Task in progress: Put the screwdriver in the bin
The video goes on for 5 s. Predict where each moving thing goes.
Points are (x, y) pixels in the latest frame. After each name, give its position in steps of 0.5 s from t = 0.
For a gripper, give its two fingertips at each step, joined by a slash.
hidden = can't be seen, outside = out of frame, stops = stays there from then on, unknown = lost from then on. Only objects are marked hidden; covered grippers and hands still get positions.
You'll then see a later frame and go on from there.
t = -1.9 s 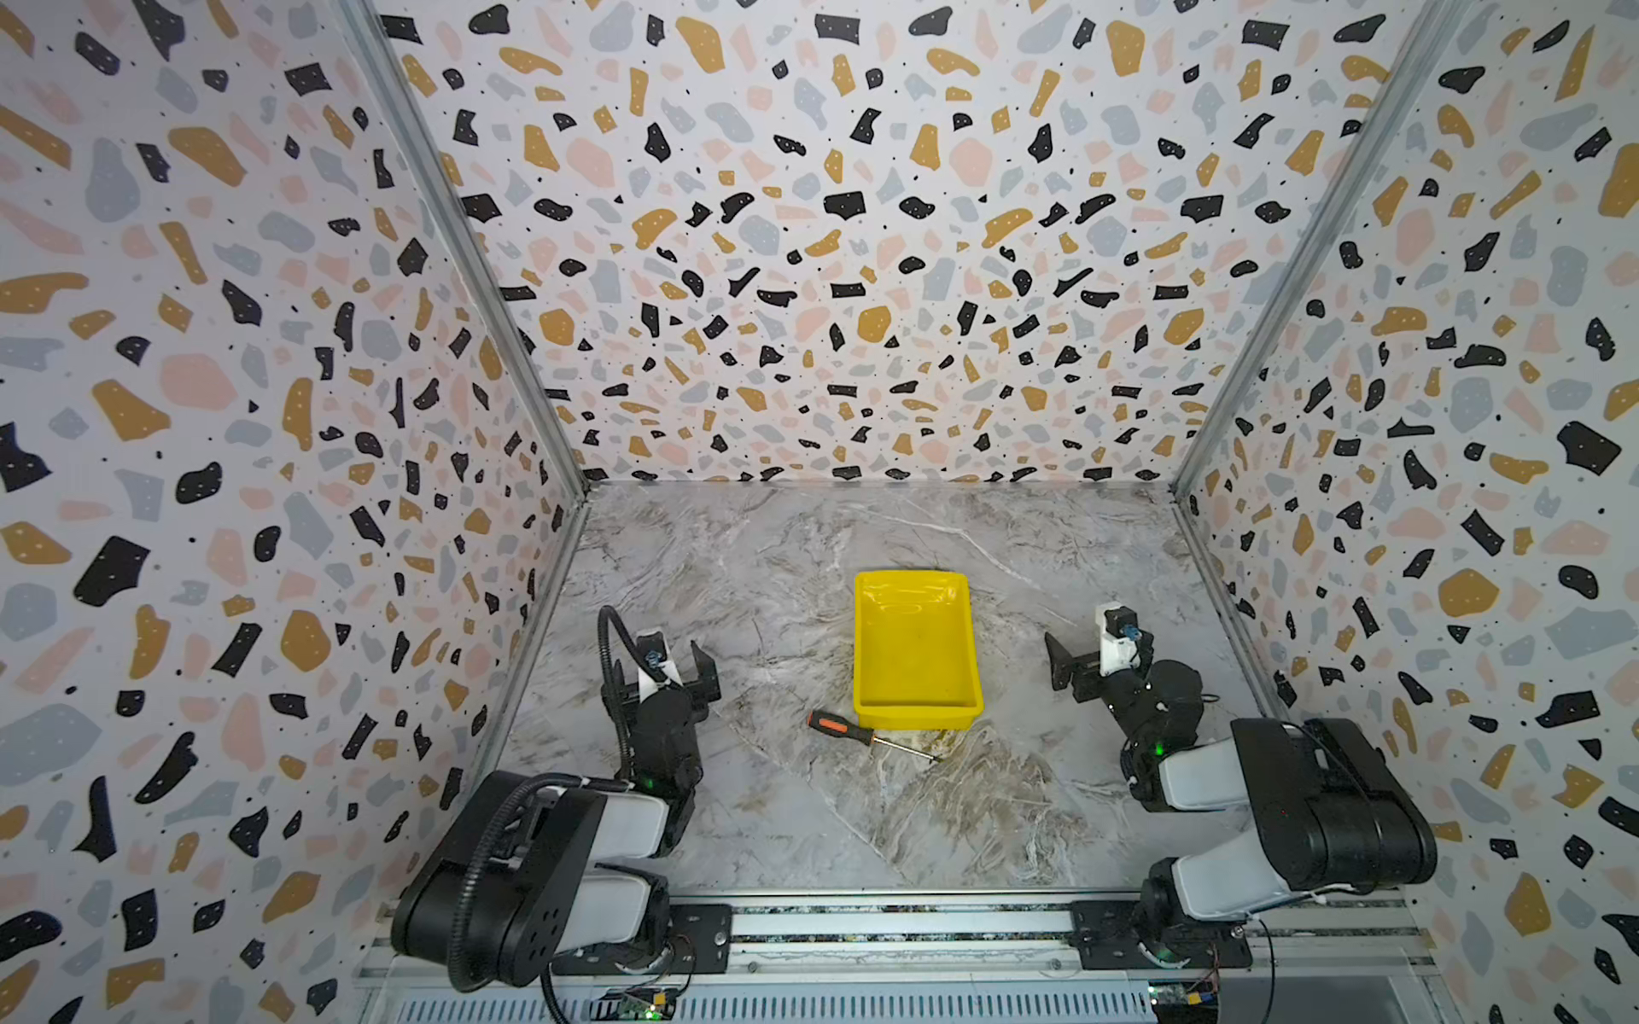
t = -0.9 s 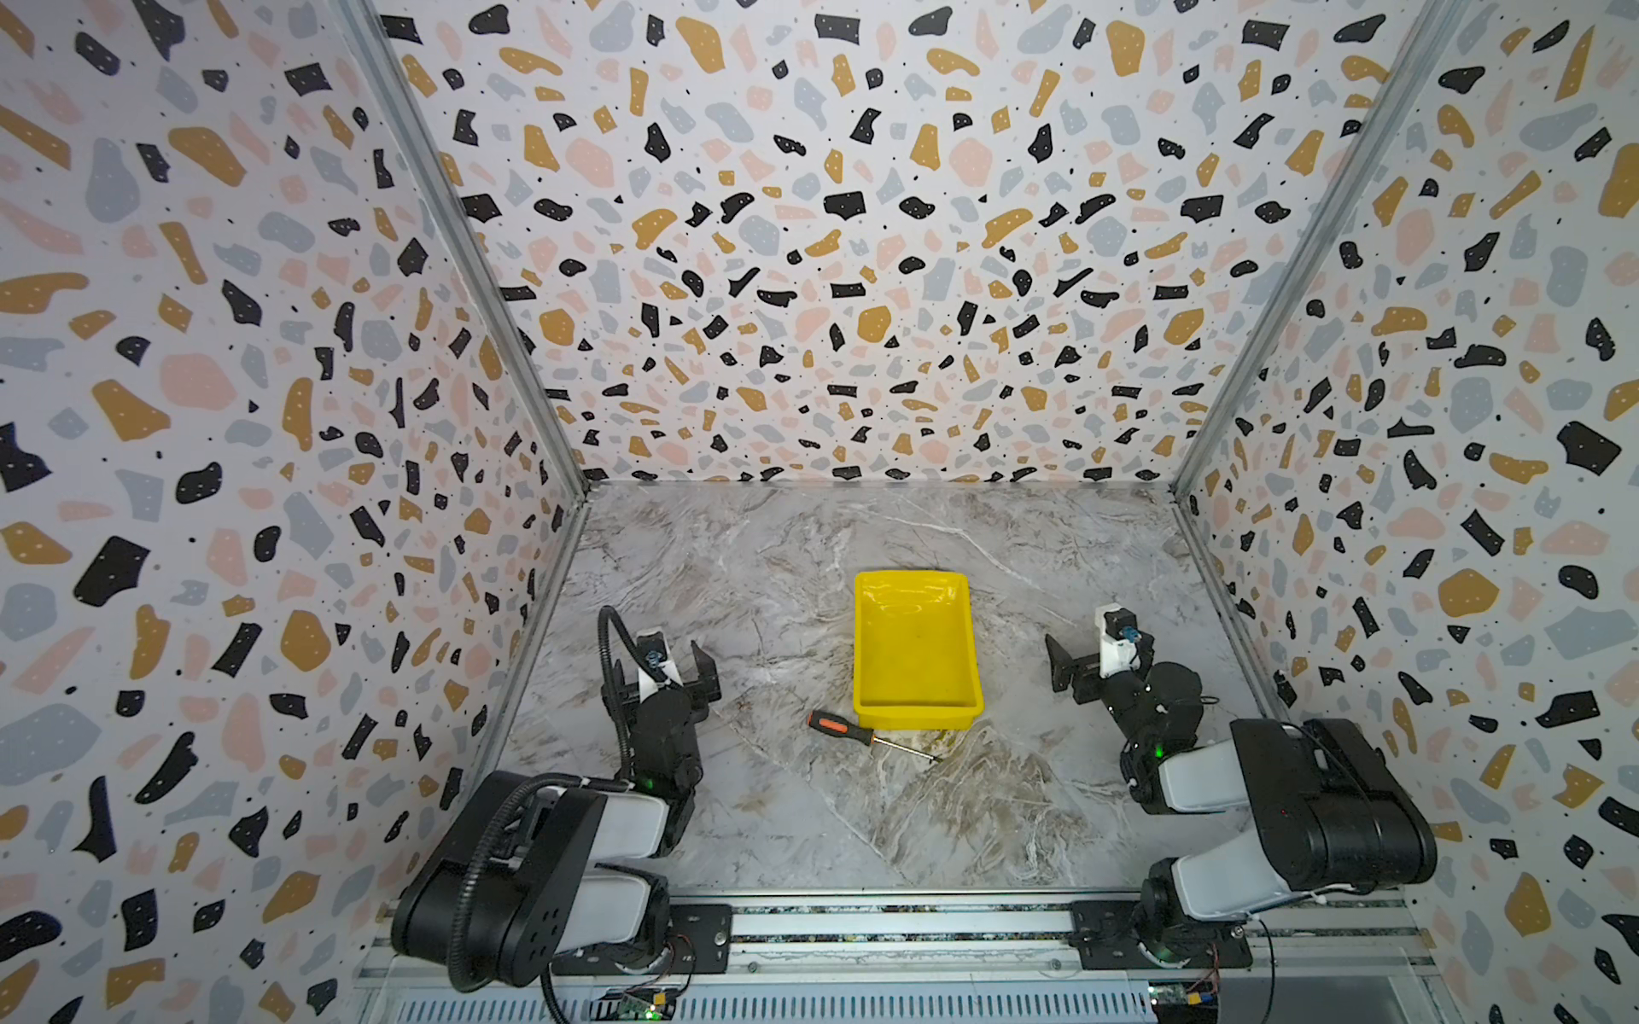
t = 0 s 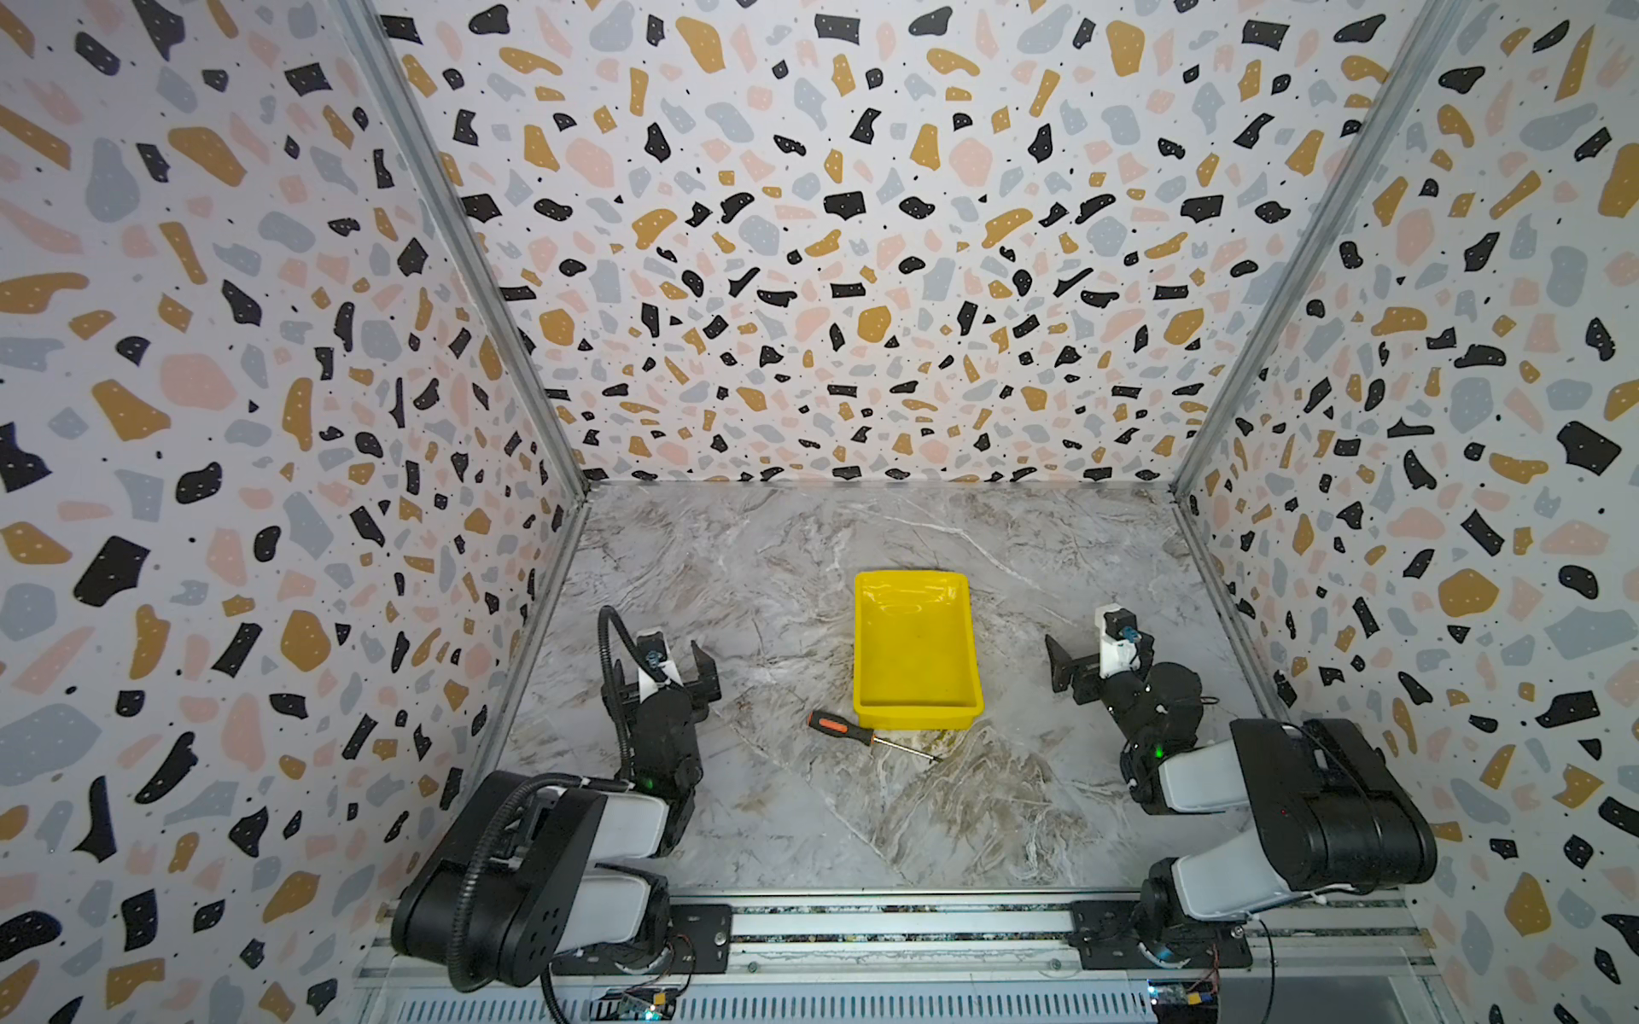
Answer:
left gripper: (617, 663)/(694, 643) (617, 663)/(694, 643) (617, 663)/(694, 643) (620, 658)/(697, 637) (586, 607)/(673, 571) (588, 702)/(667, 637) (614, 711)/(688, 646) (651, 724)/(717, 660) (727, 755)/(763, 684) (802, 748)/(827, 694) (817, 748)/(837, 701)
right gripper: (1047, 635)/(1117, 622) (1047, 635)/(1117, 622) (1047, 635)/(1117, 622) (1055, 627)/(1127, 617) (1094, 579)/(1183, 586) (1083, 649)/(1159, 661) (1063, 671)/(1134, 681) (1047, 686)/(1114, 694) stops

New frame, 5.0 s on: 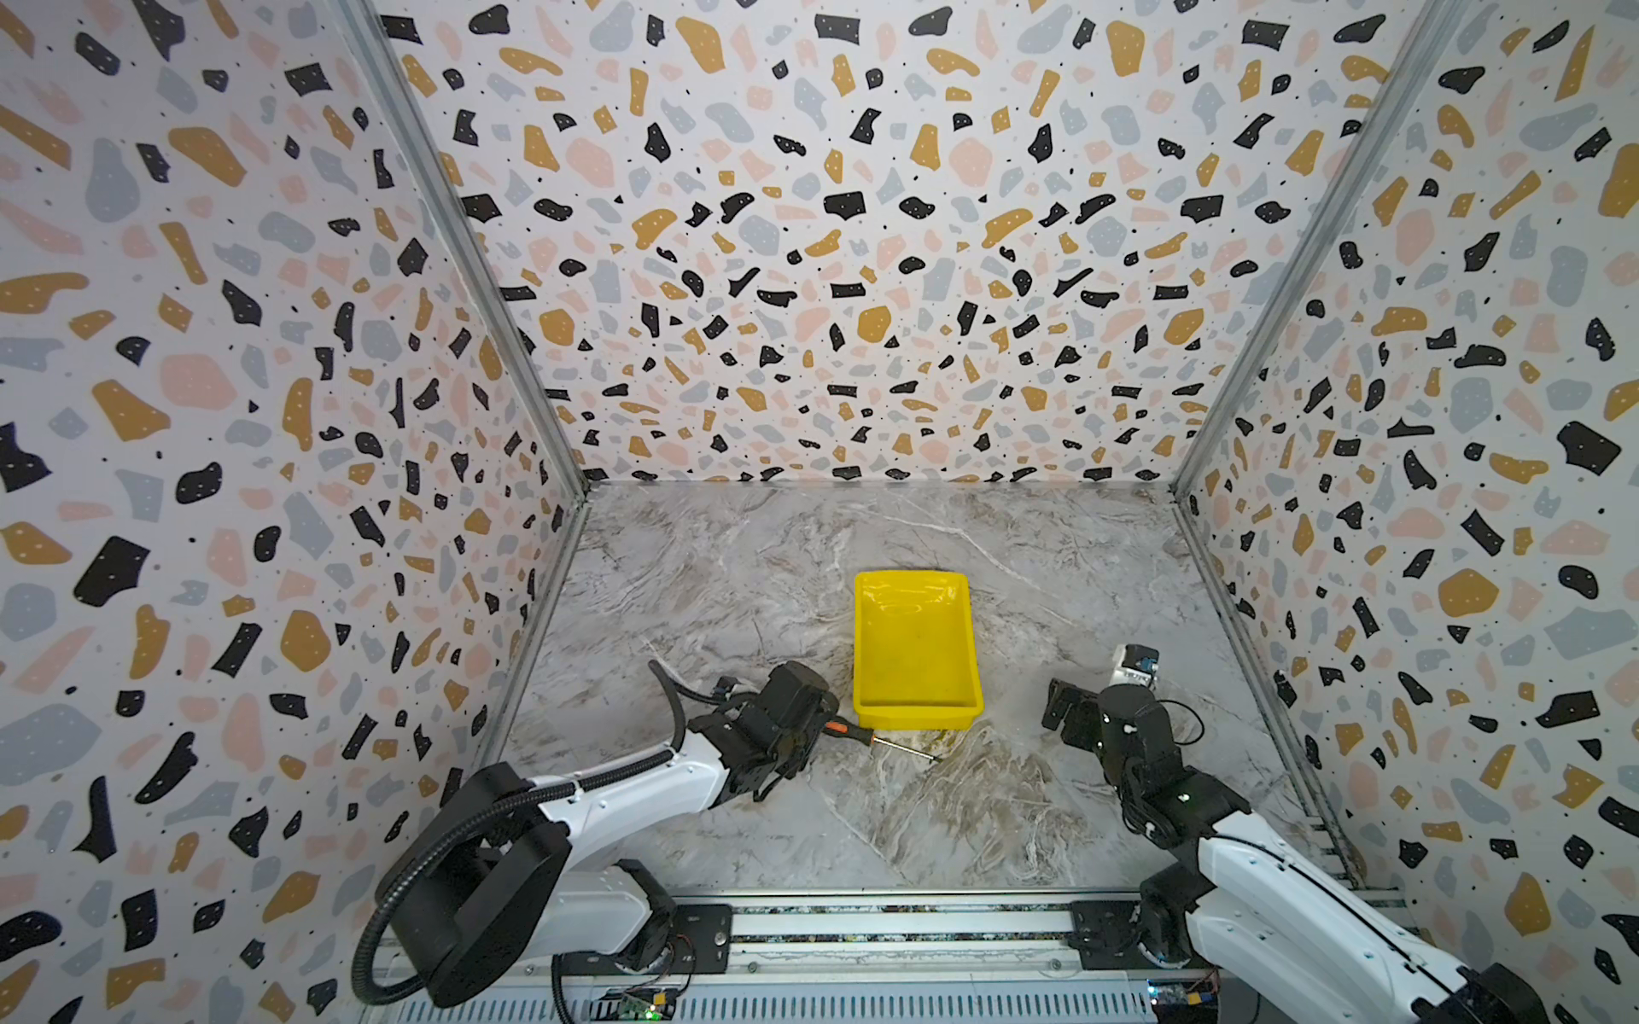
orange and black screwdriver: (871, 737) (871, 737) (869, 737) (862, 737) (853, 713) (864, 660) (888, 645) (903, 656) (909, 658) (909, 660) (942, 658)
left gripper: (817, 748)/(837, 701) (830, 743)/(849, 703) (839, 738)/(856, 705) (836, 731)/(850, 708) (828, 708)/(840, 688) (841, 657)/(854, 640) (877, 644)/(892, 633) (895, 652)/(911, 642) (903, 653)/(922, 638) (902, 659)/(943, 631) (893, 654)/(941, 617)

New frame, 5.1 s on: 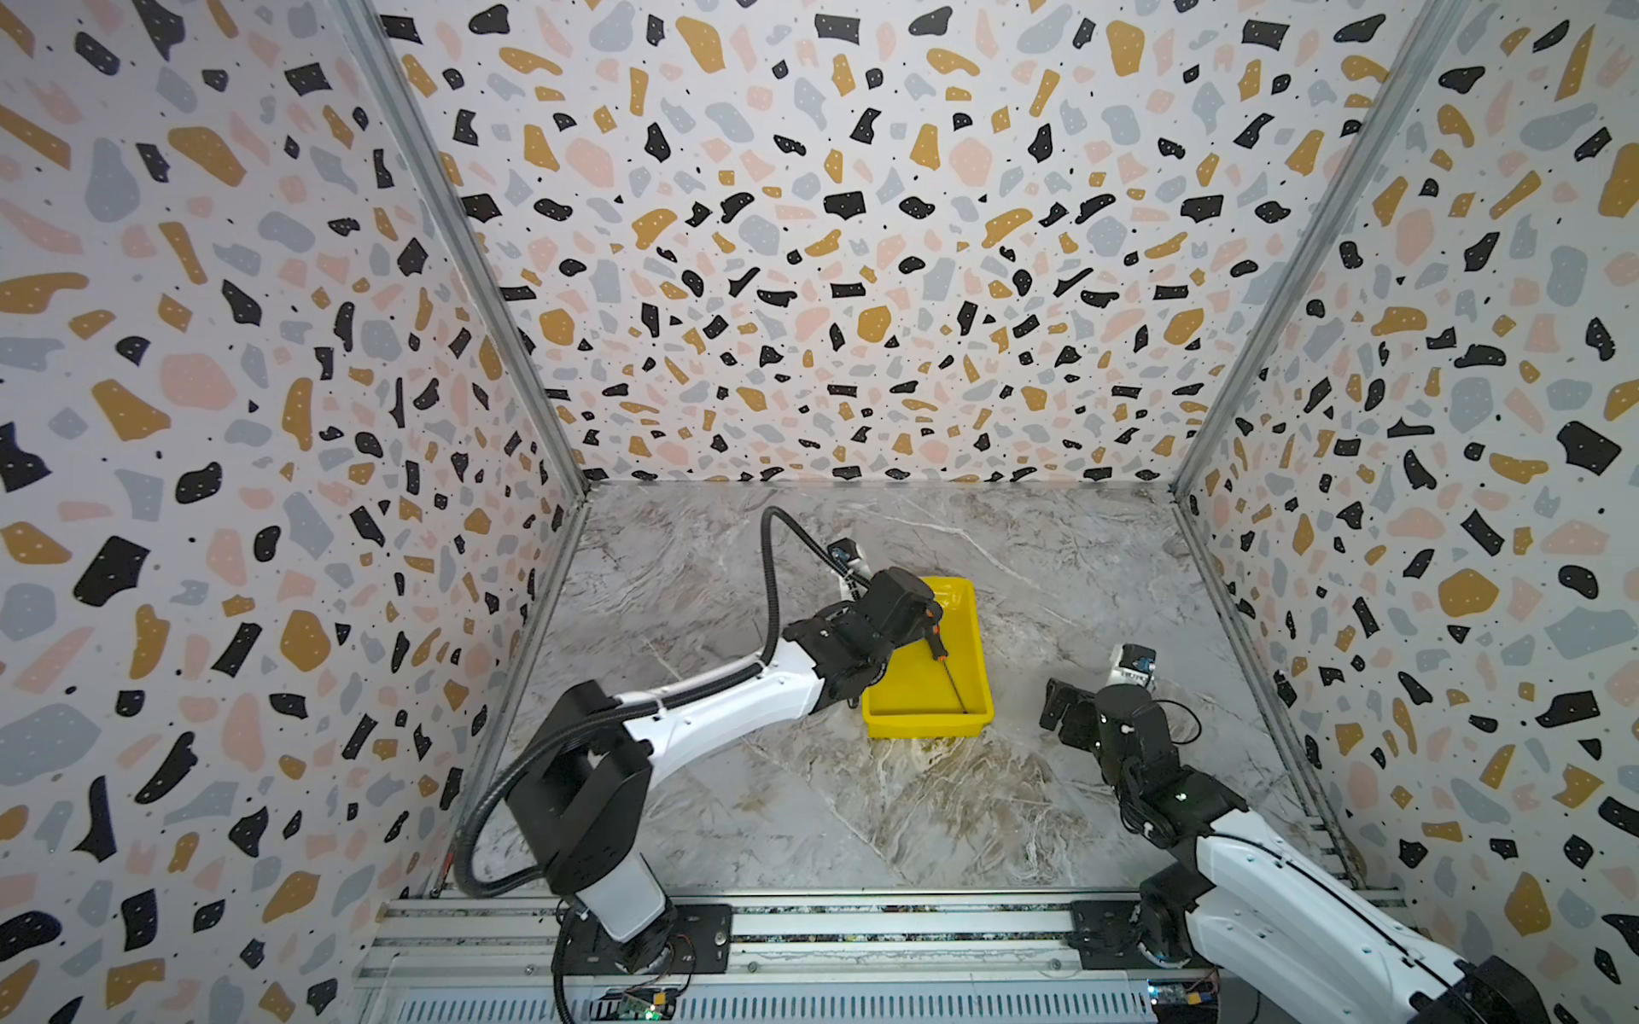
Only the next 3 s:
left gripper: (891, 653)/(940, 614) (684, 702)/(775, 644) (655, 727)/(750, 671) (650, 730)/(745, 675) (629, 736)/(720, 671) (594, 731)/(661, 660) (607, 672)/(681, 635)
right gripper: (1050, 681)/(1119, 691) (1048, 681)/(1117, 691) (1055, 654)/(1127, 662) (1074, 614)/(1150, 623) stops

